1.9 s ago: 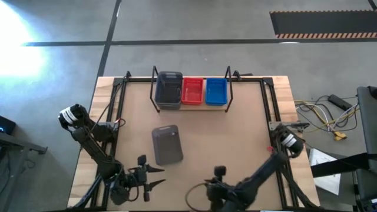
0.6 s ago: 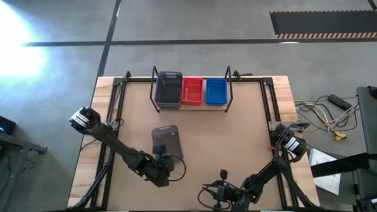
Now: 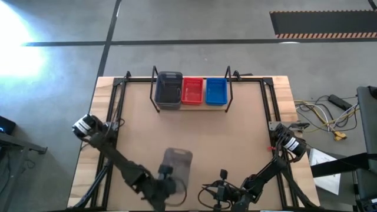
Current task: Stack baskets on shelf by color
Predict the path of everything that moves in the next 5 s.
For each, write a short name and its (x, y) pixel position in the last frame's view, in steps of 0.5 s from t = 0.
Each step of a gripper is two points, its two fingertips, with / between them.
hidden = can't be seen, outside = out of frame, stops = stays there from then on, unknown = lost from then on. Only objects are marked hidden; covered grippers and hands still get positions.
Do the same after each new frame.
gray translucent basket: (176, 170) (177, 155) (172, 95) (168, 84) (168, 84) (167, 87) stops
robot's left gripper: (176, 191)/(176, 191) (176, 181)/(176, 181) (177, 115)/(177, 115) (173, 97)/(173, 97) (172, 101)/(172, 101) (170, 95)/(171, 100) (161, 110)/(162, 116) (159, 152)/(159, 158) (149, 127)/(149, 133) (140, 118)/(141, 123) (142, 119)/(143, 122)
robot's right gripper: (202, 187)/(203, 186) (202, 187)/(203, 186) (202, 187)/(203, 186) (202, 187)/(203, 186) (202, 187)/(203, 186) (202, 187)/(203, 186) (203, 191)/(204, 190) (212, 177)/(212, 176) (225, 145)/(225, 144) (235, 134)/(234, 133) (237, 133)/(237, 133)

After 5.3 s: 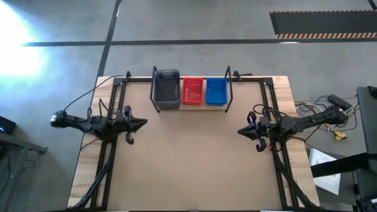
robot's right gripper: (236, 134)/(236, 134) (235, 135)/(235, 135) (239, 129)/(239, 129) (238, 124)/(238, 124) stops

